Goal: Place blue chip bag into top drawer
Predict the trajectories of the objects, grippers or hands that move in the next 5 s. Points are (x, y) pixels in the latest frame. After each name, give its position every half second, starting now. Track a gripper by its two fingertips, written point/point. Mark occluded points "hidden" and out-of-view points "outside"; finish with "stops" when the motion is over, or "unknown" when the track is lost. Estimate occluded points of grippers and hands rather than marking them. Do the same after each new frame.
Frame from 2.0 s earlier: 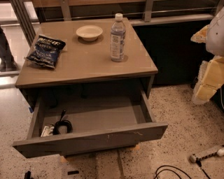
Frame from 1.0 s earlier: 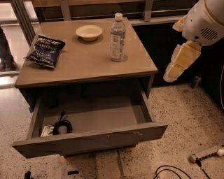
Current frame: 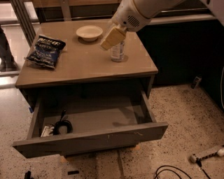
robot gripper with yellow fingers: (101, 48)/(109, 23) (102, 38)/(105, 29) (100, 36)/(101, 31) (83, 33)/(85, 30) (68, 34)/(70, 31) (59, 37)/(60, 33) (59, 40)/(61, 36) (54, 43)/(56, 39) (48, 49)/(53, 41) (42, 57)/(52, 42) (39, 64)/(54, 41)

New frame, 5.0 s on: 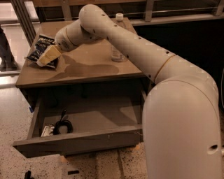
blue chip bag: (46, 51) (46, 51) (45, 52) (44, 53) (41, 53) (40, 52) (43, 53) (47, 60) (48, 61) (50, 63) (49, 66)
robot gripper with yellow fingers: (39, 64)/(54, 41) (38, 66)/(53, 42) (37, 68)/(51, 44) (38, 68)/(48, 48) (39, 64)/(44, 55) (40, 62)/(43, 57) (43, 63)/(46, 58) (48, 68)/(51, 61) (50, 70)/(53, 62) (51, 71)/(56, 63) (52, 74)/(56, 64)

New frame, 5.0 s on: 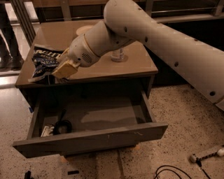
blue chip bag: (49, 66) (51, 74) (51, 88) (50, 102) (51, 113) (52, 115) (59, 117) (74, 116) (83, 114) (89, 113) (95, 111)
robot gripper with yellow fingers: (52, 74)/(56, 64) (53, 82)/(59, 70) (54, 92)/(61, 82) (54, 105)/(59, 96) (53, 115)/(58, 106) (54, 117)/(60, 108) (61, 119)/(65, 110) (75, 120)/(80, 112) (84, 120)/(88, 111) (89, 119)/(93, 110) (95, 118)/(99, 108)

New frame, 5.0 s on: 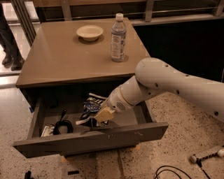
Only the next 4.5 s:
blue chip bag: (95, 111) (96, 106) (97, 106) (96, 106) (96, 106) (97, 104) (98, 103) stops
robot gripper with yellow fingers: (95, 118)/(99, 108) (97, 114)/(100, 104) (97, 114)/(100, 104) (96, 115)/(99, 105) (96, 116)/(98, 105) (96, 113)/(99, 103) (97, 111)/(99, 102) stops

